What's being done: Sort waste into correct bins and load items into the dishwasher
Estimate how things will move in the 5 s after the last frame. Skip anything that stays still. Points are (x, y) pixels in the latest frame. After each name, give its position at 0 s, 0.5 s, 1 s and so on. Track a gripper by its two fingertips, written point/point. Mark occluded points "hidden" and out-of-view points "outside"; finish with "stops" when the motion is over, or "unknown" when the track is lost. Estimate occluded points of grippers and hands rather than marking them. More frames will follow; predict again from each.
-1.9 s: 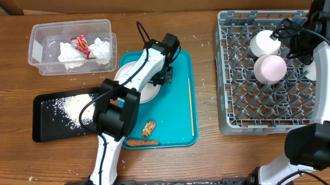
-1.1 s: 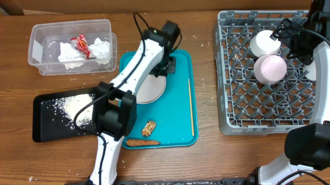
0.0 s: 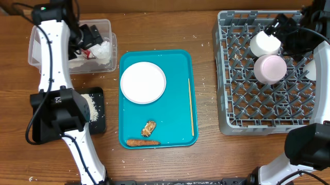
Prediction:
wooden chopstick: (191, 107) (191, 107) (191, 107) (191, 106) (187, 107) (186, 107) (186, 107) (186, 107) (185, 107) (185, 108) (197, 84)
robot's right gripper: (261, 30)/(281, 47) (186, 69)/(209, 71) (168, 97)/(189, 97) (169, 98)/(190, 98) (167, 94)/(188, 94) (169, 91)/(187, 91) (176, 95)/(191, 94) (180, 101)/(191, 100) (180, 103)/(187, 102) (184, 104)/(185, 104) (194, 79)/(194, 79)

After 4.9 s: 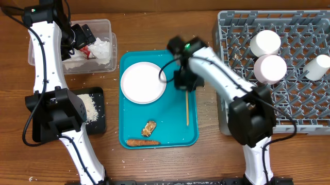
wooden chopstick: (187, 95) (238, 41) (232, 49) (229, 53) stops
robot's left gripper: (72, 57)/(93, 43) (72, 57)/(93, 43) (72, 57)/(93, 43) (72, 57)/(93, 43) (72, 57)/(93, 43) (72, 57)/(93, 43) (110, 62)/(127, 50) (135, 76)/(161, 77) (139, 105)/(164, 110) (133, 120)/(156, 125) (138, 122)/(159, 128)
robot's right gripper: (188, 90)/(189, 90) (238, 35)/(238, 35) (234, 42)/(241, 42) (224, 50)/(235, 51) (172, 79)/(193, 78) (157, 92)/(180, 90) (192, 57)/(216, 63) (227, 44)/(249, 55) stops

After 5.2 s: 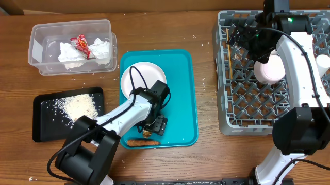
brown food scrap: (148, 129) (147, 130) (147, 129) (142, 114) (135, 90) hidden (72, 91) (82, 109) (80, 110) stops
robot's left gripper: (139, 125)/(159, 131) (141, 130)/(154, 133) (144, 129)/(153, 131) (143, 124)/(150, 126) (122, 54)/(129, 53) (90, 56)/(96, 54) (69, 92)/(75, 88) (78, 112)/(84, 107) (74, 112)/(82, 106) (78, 114)/(90, 107) (122, 99)/(137, 100)

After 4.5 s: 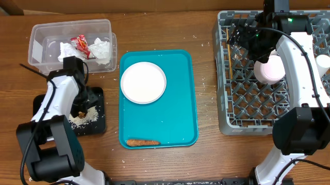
carrot: (143, 142) (143, 142) (143, 142) (143, 142) (143, 142) (143, 142) (145, 134) (148, 128) (148, 128) (147, 127) (144, 127)
robot's left gripper: (78, 114)/(90, 107) (122, 99)/(137, 100) (138, 126)/(152, 129) (134, 141)/(140, 141) (134, 147)/(135, 147) (136, 146)/(136, 146) (139, 145)/(139, 145) (140, 142)/(140, 142) (135, 128)/(154, 126) (137, 128)/(155, 124) (142, 125)/(154, 122)

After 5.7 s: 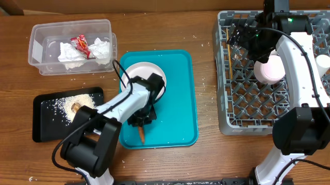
carrot: (140, 127) (122, 118) (103, 108) (88, 101) stops
robot's left gripper: (135, 125)/(140, 124) (109, 98)/(113, 96) (78, 95)/(81, 91) (82, 103)/(84, 99) (75, 108)/(80, 98) (47, 83)/(55, 61) (42, 89)/(53, 61) stops
robot's right gripper: (227, 43)/(249, 55) (227, 43)/(249, 55) (227, 43)/(249, 55) (227, 43)/(249, 55) (227, 43)/(249, 55) (227, 43)/(249, 55) (227, 41)/(249, 53) (227, 61)/(252, 72) (216, 85)/(247, 86) (233, 79)/(265, 87) (251, 89)/(287, 91)

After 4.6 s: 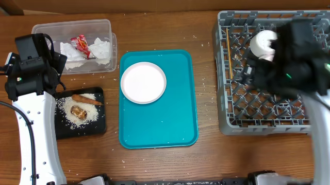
robot's left gripper: (42, 90)/(53, 61) (42, 90)/(53, 61) (42, 90)/(53, 61) (42, 90)/(53, 61) (42, 90)/(53, 62) (42, 90)/(53, 62) (42, 90)/(53, 62) (42, 90)/(53, 61) (45, 101)/(58, 74) (67, 107)/(86, 86) (97, 102)/(119, 93)
robot's right gripper: (242, 79)/(274, 88) (252, 93)/(287, 94) (244, 104)/(274, 101) (236, 107)/(263, 103) (240, 101)/(268, 98) (238, 104)/(264, 103) stops

